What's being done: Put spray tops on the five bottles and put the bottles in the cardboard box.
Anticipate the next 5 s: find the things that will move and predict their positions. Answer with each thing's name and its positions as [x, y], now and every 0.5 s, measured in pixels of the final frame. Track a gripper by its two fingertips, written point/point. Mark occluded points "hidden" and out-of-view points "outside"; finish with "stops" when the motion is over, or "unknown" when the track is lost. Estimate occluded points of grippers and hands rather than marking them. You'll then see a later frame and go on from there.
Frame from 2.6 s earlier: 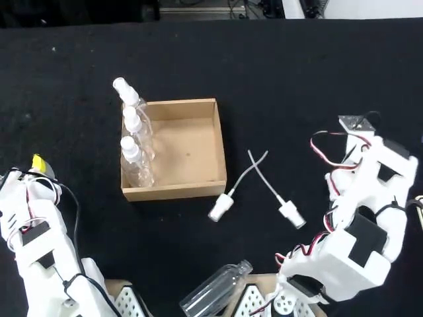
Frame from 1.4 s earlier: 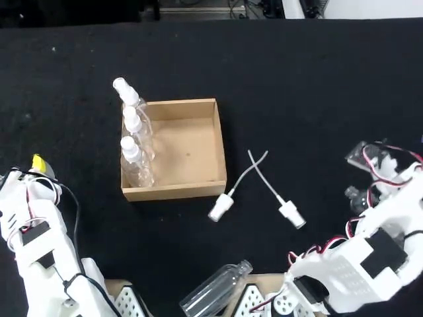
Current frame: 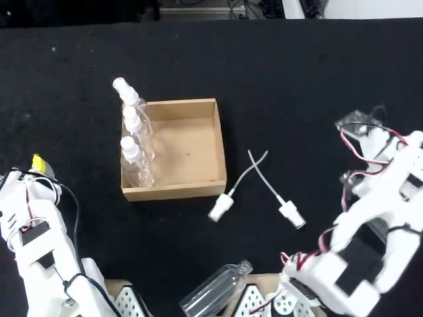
clear plastic bottle: [369, 206] [354, 190] [346, 190] [343, 191] [343, 191] [343, 191] [358, 195] [396, 205] hidden hidden hidden
left gripper: [37, 156]/[33, 162] [37, 156]/[33, 162] [37, 156]/[33, 162] [37, 156]/[33, 162] [37, 156]/[33, 162] [26, 146]/[22, 153] [63, 137]/[57, 141] [179, 138]/[172, 135] [255, 183]/[250, 176] [292, 195]/[280, 187] [309, 210]/[283, 205]
right gripper: [356, 205]/[376, 190] [340, 189]/[362, 176] [331, 190]/[354, 176] [328, 190]/[350, 176] [328, 190]/[350, 176] [328, 190]/[351, 176] [345, 192]/[367, 183] [386, 197]/[407, 201] outside outside outside

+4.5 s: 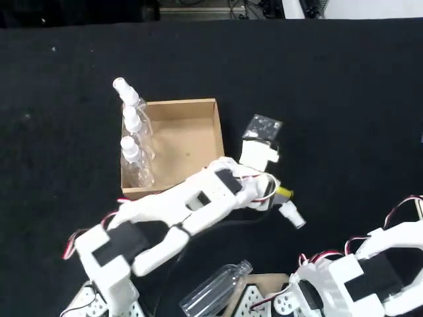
white spray top with tube: [280, 197] [280, 197] hidden hidden hidden [291, 203] [289, 195] [286, 198] hidden [297, 132] [122, 102]
left gripper: [292, 195]/[280, 187] [309, 210]/[283, 205] [298, 215]/[280, 203] [287, 223]/[277, 203] [279, 228]/[272, 204] [273, 223]/[267, 204] [279, 215]/[271, 199] [274, 217]/[266, 203] [279, 230]/[274, 220] [272, 170]/[266, 160] [109, 107]/[100, 103]

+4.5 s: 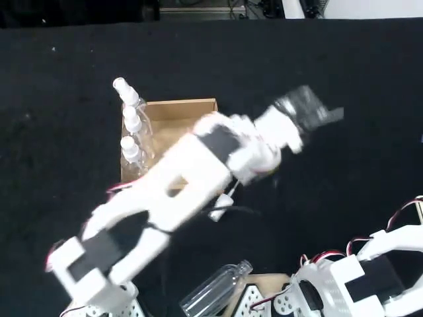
clear plastic bottle: hidden hidden [344, 168] [286, 186] [284, 194] stops
white spray top with tube: [297, 132] [122, 102] [7, 114] [15, 169] [45, 197] [44, 197] [42, 195] [39, 193] [37, 192] [37, 192] [38, 207]
left gripper: [272, 170]/[266, 160] [109, 107]/[100, 103] [5, 111]/[0, 115] [34, 188]/[9, 186] [59, 222]/[28, 218] [37, 229]/[18, 218] [25, 229]/[13, 215] [20, 225]/[9, 210] [16, 219]/[7, 206] [18, 211]/[8, 211] [21, 209]/[7, 223]
right gripper: outside outside [332, 158]/[359, 162] [274, 178]/[300, 178] [272, 186]/[297, 185] stops

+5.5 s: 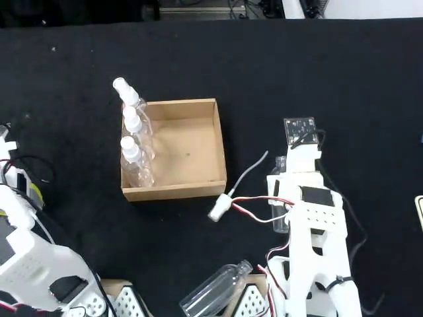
clear plastic bottle: [282, 195] [282, 195] [282, 195] [282, 195] [282, 195] [282, 195] [282, 195] [282, 196] [282, 196] [282, 196] [285, 186]
white spray top with tube: [34, 219] [49, 218] [53, 219] [53, 218] [53, 218] [49, 216] hidden hidden hidden hidden hidden
left gripper: [42, 201]/[25, 210] [51, 200]/[38, 209] [55, 199]/[42, 209] [54, 199]/[42, 209] [52, 197]/[40, 208] [50, 191]/[38, 202] [51, 192]/[38, 200] [56, 204]/[42, 208] [57, 209]/[44, 212] [54, 207]/[43, 210] [52, 203]/[41, 207]
right gripper: [270, 187]/[296, 186] [270, 187]/[296, 186] [270, 187]/[296, 186] [270, 187]/[296, 186] [270, 187]/[296, 186] [270, 187]/[296, 186] [270, 187]/[296, 186] [270, 187]/[296, 187] [270, 188]/[296, 187] [270, 188]/[296, 187] [272, 176]/[299, 175]

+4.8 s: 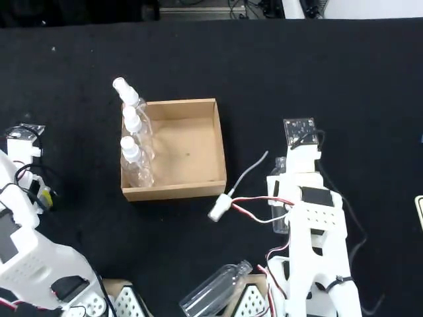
clear plastic bottle: [282, 196] [288, 170] [286, 148] [250, 143] [215, 139] [216, 139] [219, 142] [217, 140] [211, 132] [204, 123] [191, 121]
white spray top with tube: hidden hidden hidden hidden [181, 34] [207, 49] [208, 83] [210, 115] [205, 105] [200, 94] [187, 96]
left gripper: [52, 203]/[41, 207] outside outside outside [196, 0]/[159, 0] [225, 12]/[192, 10] [227, 62]/[191, 53] [213, 99]/[171, 82] [127, 121]/[104, 115] [41, 142]/[36, 148] [48, 154]/[43, 160]
right gripper: [270, 188]/[296, 187] [274, 159]/[303, 156] [268, 135]/[301, 130] [228, 131]/[262, 121] [188, 127]/[223, 113] [189, 129]/[224, 113] [193, 133]/[228, 115] [191, 131]/[226, 113] [187, 120]/[219, 106] [182, 110]/[213, 99] [170, 106]/[200, 97]

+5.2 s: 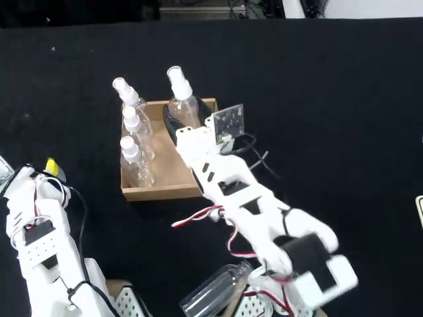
clear plastic bottle: [186, 120] [192, 121] [195, 121] [195, 122] [196, 121] [198, 120] [199, 121] stops
white spray top with tube: [182, 96] [189, 98] [192, 100] [191, 100] [193, 100] [196, 98] [196, 99] [199, 102] stops
right gripper: [165, 104]/[195, 96] [173, 105]/[201, 98] [177, 106]/[204, 100] [176, 106]/[204, 100] [178, 106]/[207, 99] [180, 104]/[213, 98] [180, 104]/[215, 98] [183, 102]/[222, 93] [185, 94]/[225, 86] [187, 86]/[227, 78] [208, 97]/[248, 90]

